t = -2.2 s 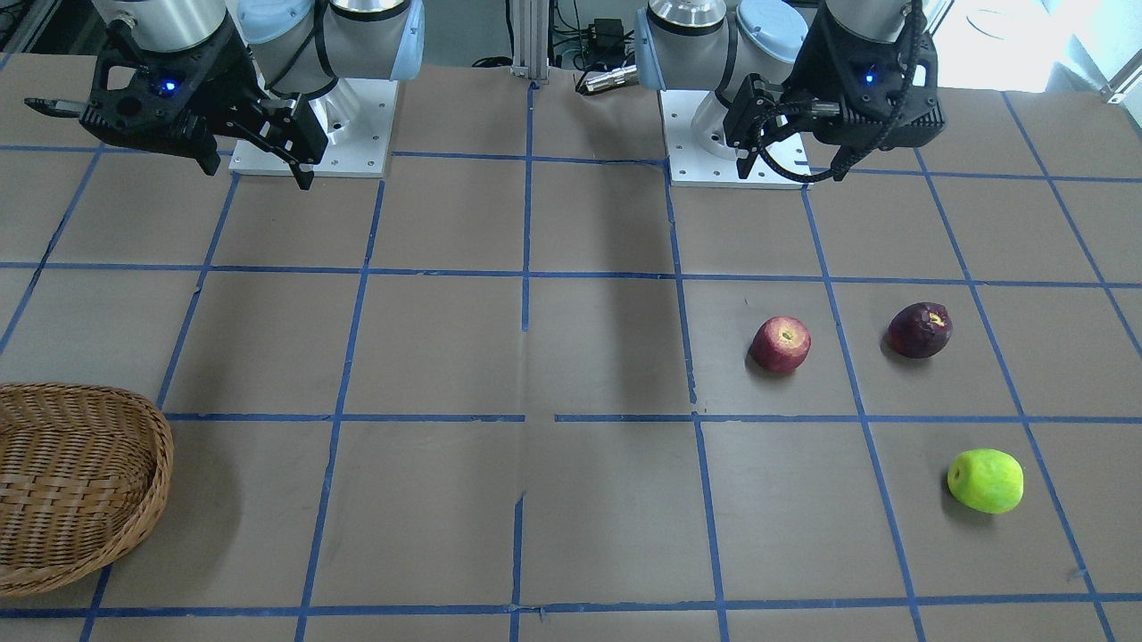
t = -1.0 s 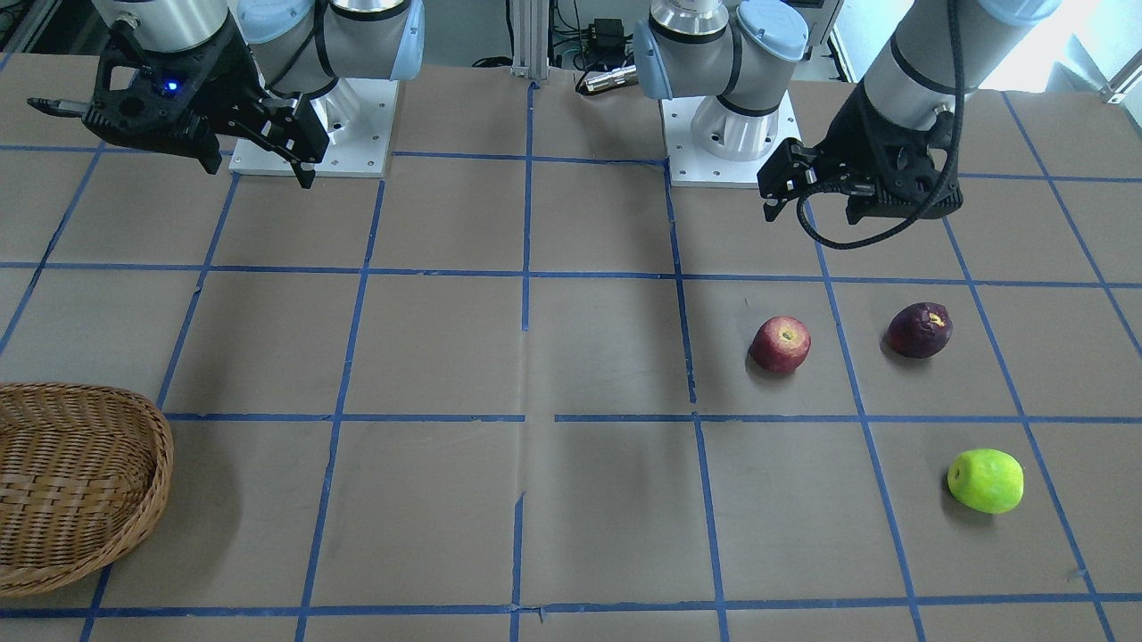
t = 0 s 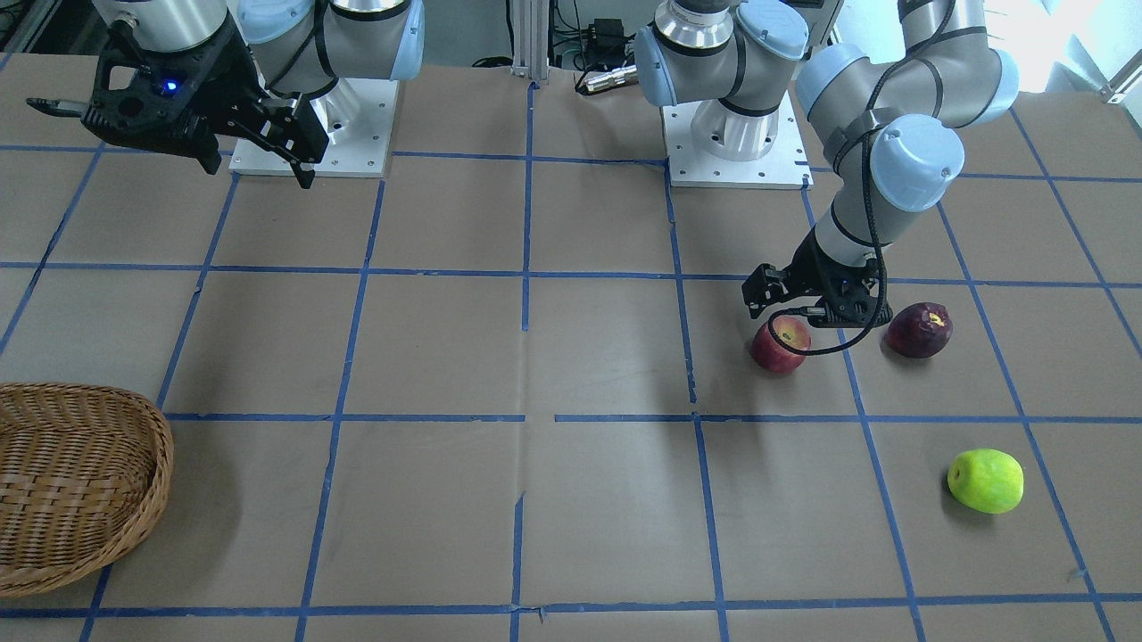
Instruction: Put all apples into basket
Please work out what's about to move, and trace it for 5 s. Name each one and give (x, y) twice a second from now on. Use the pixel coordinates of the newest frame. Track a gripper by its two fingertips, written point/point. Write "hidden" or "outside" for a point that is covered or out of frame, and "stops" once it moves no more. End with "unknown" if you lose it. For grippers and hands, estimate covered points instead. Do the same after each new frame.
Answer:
red apple: (780, 344) (780, 344) (780, 344) (779, 344) (718, 355) (636, 372) (523, 400) (510, 414) (500, 426) stops
robot's left gripper: (812, 308)/(753, 308) (823, 315)/(764, 318) (811, 331)/(754, 333) (800, 338)/(745, 340) (772, 348)/(728, 354) (644, 361)/(597, 368) (545, 389)/(498, 398) (542, 401)/(479, 410) (630, 398)/(559, 400) (792, 332)/(726, 330) (901, 304)/(841, 293)
robot's right gripper: (307, 179)/(219, 164) (306, 180)/(218, 164) (307, 179)/(218, 164) (307, 179)/(219, 164) (307, 179)/(219, 164) (306, 181)/(218, 165) (307, 186)/(218, 175) (313, 209)/(227, 200) (320, 279)/(237, 265) (414, 352)/(340, 336) (491, 396)/(424, 378)

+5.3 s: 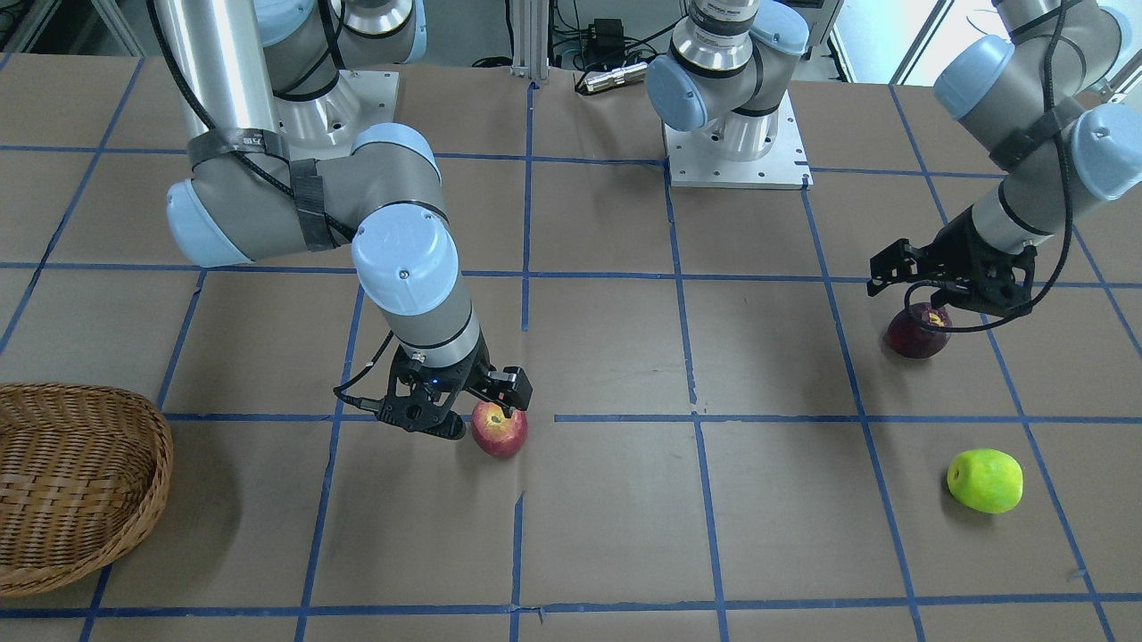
red apple: (500, 426) (500, 426) (500, 426) (500, 426) (492, 425) (309, 421) (61, 424) hidden hidden hidden hidden
dark purple apple: (919, 330) (919, 330) (919, 330) (919, 330) (916, 332) (872, 331) (764, 329) (682, 354) (600, 380) (560, 393) (550, 398)
robot's left gripper: (925, 301)/(868, 288) (951, 299)/(896, 287) (971, 304)/(917, 295) (954, 320)/(904, 311) (936, 327)/(887, 319) (926, 318)/(886, 313) (788, 314)/(746, 316) (622, 309)/(573, 308) (593, 359)/(543, 361) (578, 380)/(529, 384) (568, 387)/(511, 390)
robot's right gripper: (506, 404)/(441, 387) (521, 412)/(457, 397) (526, 414)/(463, 399) (532, 426)/(471, 412) (515, 424)/(463, 411) (339, 423)/(278, 400) (108, 430)/(37, 416) outside outside outside outside

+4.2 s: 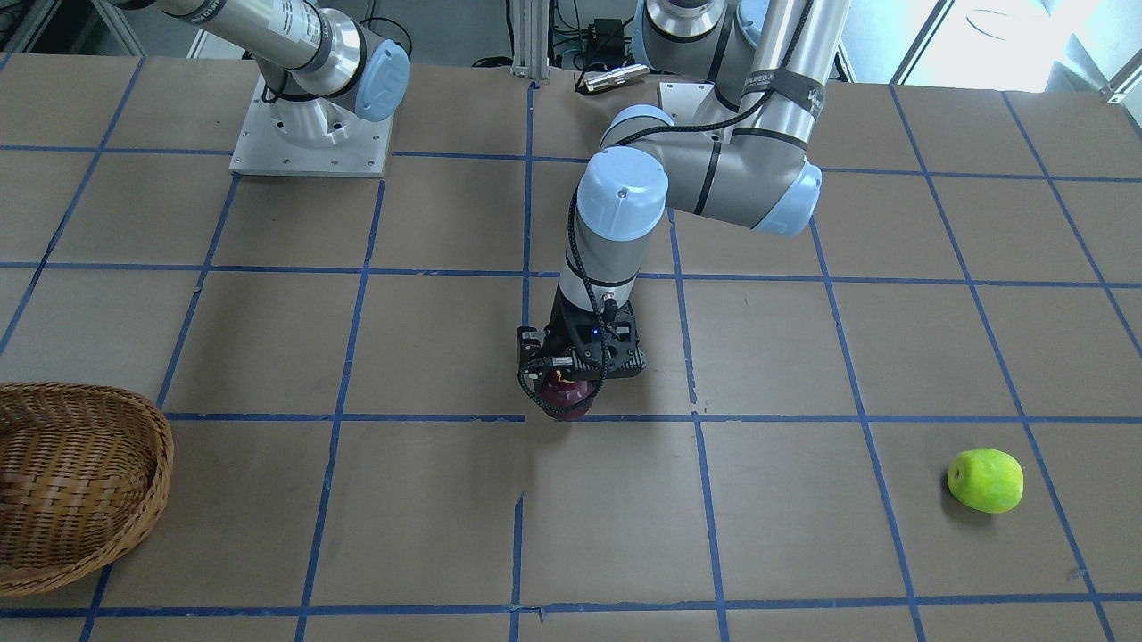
dark purple apple: (566, 391) (556, 395) (546, 400) (539, 403) (539, 403) (539, 403) (539, 403) (534, 403) (508, 401) (482, 400) (356, 399)
green apple: (985, 480) (985, 480) (985, 480) (985, 480) (985, 480) (985, 480) (989, 481) (972, 479) (872, 465) (772, 451) (656, 442)
robot's left gripper: (588, 373)/(539, 376) (566, 385)/(518, 388) (606, 397)/(540, 397) (842, 396)/(767, 393) (997, 429)/(927, 412) (1025, 458)/(957, 437) (1020, 491)/(954, 472) (989, 476)/(932, 463) (813, 445)/(758, 442) (758, 431)/(703, 431) (694, 440)/(642, 445)
robot's right gripper: outside outside (33, 414)/outside (237, 398)/(149, 387) (427, 389)/(352, 365) (536, 389)/(469, 366) (563, 397)/(499, 376) (564, 404)/(502, 385) (572, 407)/(512, 389) (557, 408)/(505, 392) (401, 406)/(344, 383)

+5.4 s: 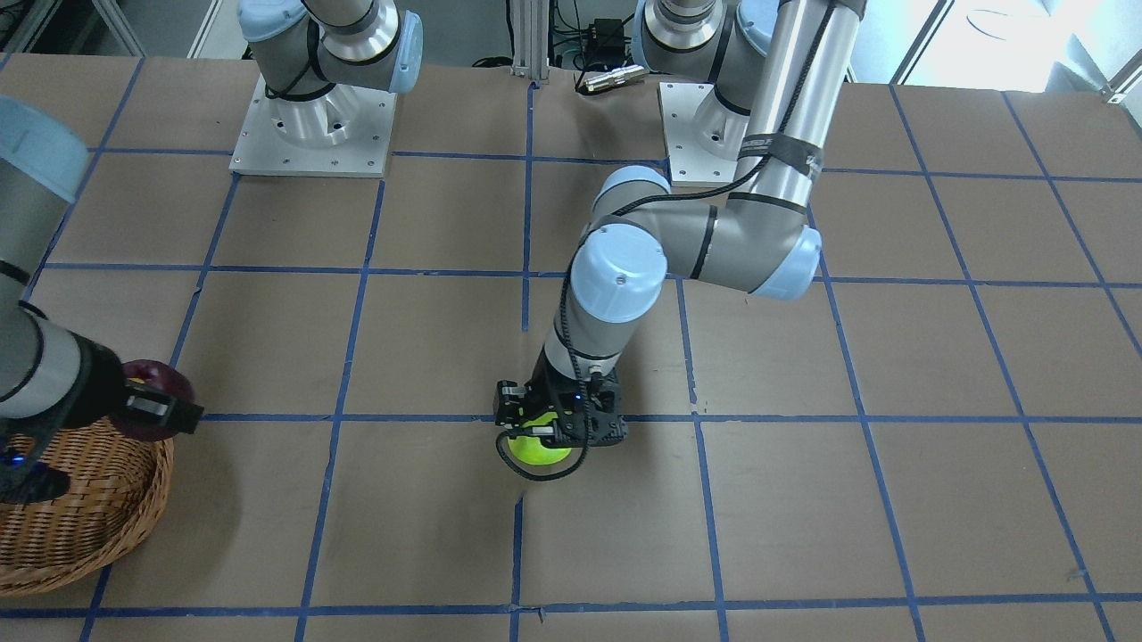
dark purple apple: (152, 399) (102, 427) (52, 455) (18, 477) (25, 483) stops
green apple: (539, 437) (528, 421) (518, 404) stops
robot's left gripper: (570, 423)/(518, 425) (548, 377)/(496, 377) (588, 374)/(520, 372) (688, 282)/(611, 275) (757, 175)/(674, 170) (792, 151)/(711, 145) (834, 139)/(751, 131) (852, 136)/(768, 130) stops
robot's right gripper: (199, 413)/(132, 392) (62, 443)/outside (34, 461)/outside (50, 470)/outside (46, 451)/outside (126, 412)/(41, 401) (360, 392)/(282, 372) (470, 390)/(396, 373) (514, 410)/(448, 383) (525, 416)/(467, 380) (525, 422)/(473, 384)

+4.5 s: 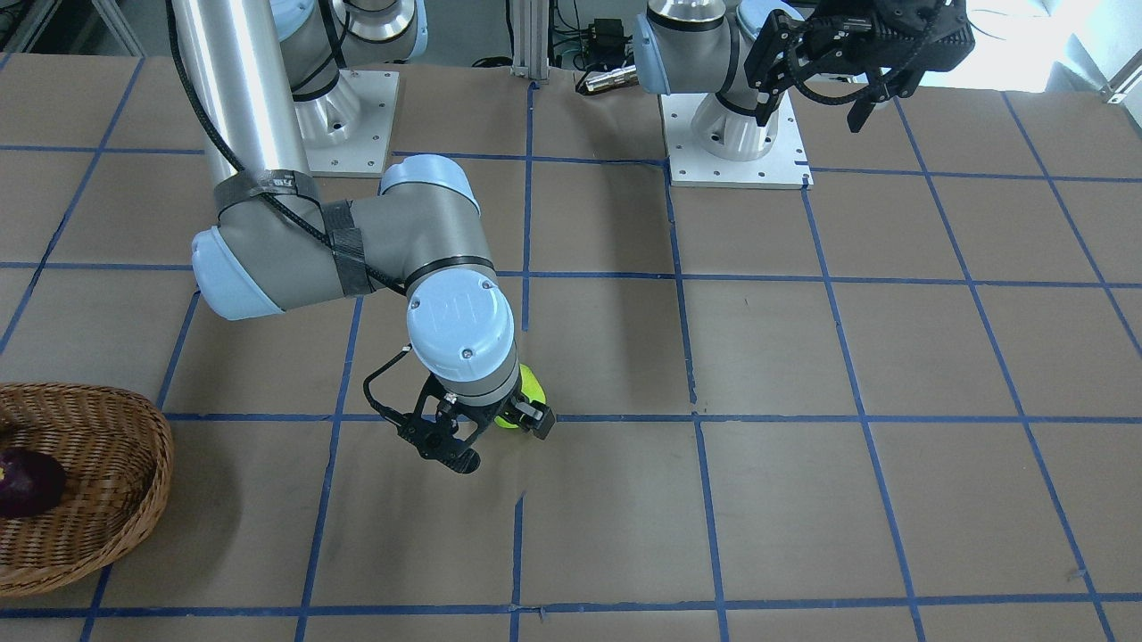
green apple: (514, 396) (514, 396) (512, 394) (506, 391) (496, 393) (486, 395) (405, 406) (270, 425) (134, 443) (77, 460) (77, 476)
robot's right gripper: (525, 416)/(467, 380) (525, 422)/(473, 384) (534, 418)/(484, 379) (529, 405)/(481, 367) (533, 401)/(488, 366) (529, 408)/(483, 373) (405, 417)/(353, 379) (198, 420)/(129, 394) (125, 449)/(52, 429) (105, 476)/(32, 459) (102, 478)/(26, 460)

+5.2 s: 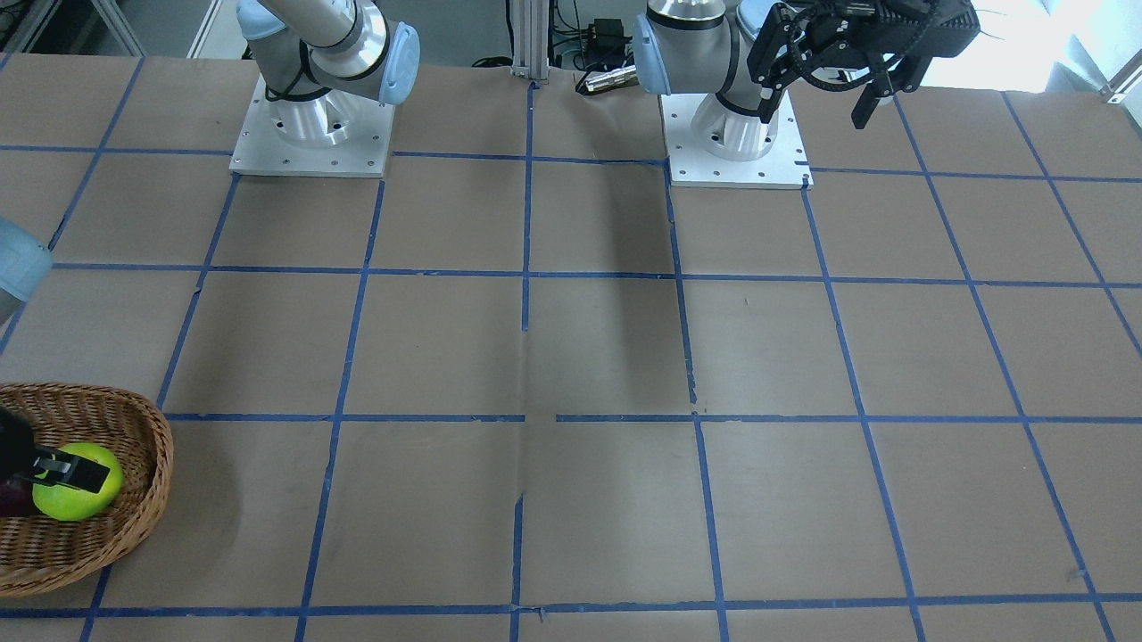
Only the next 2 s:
green apple: (77, 481) (90, 502) stops
robot's right gripper: (94, 473)/(13, 453) (105, 428)/(20, 409) (221, 319)/(127, 308) (329, 226)/(237, 219) (333, 192)/(244, 182)

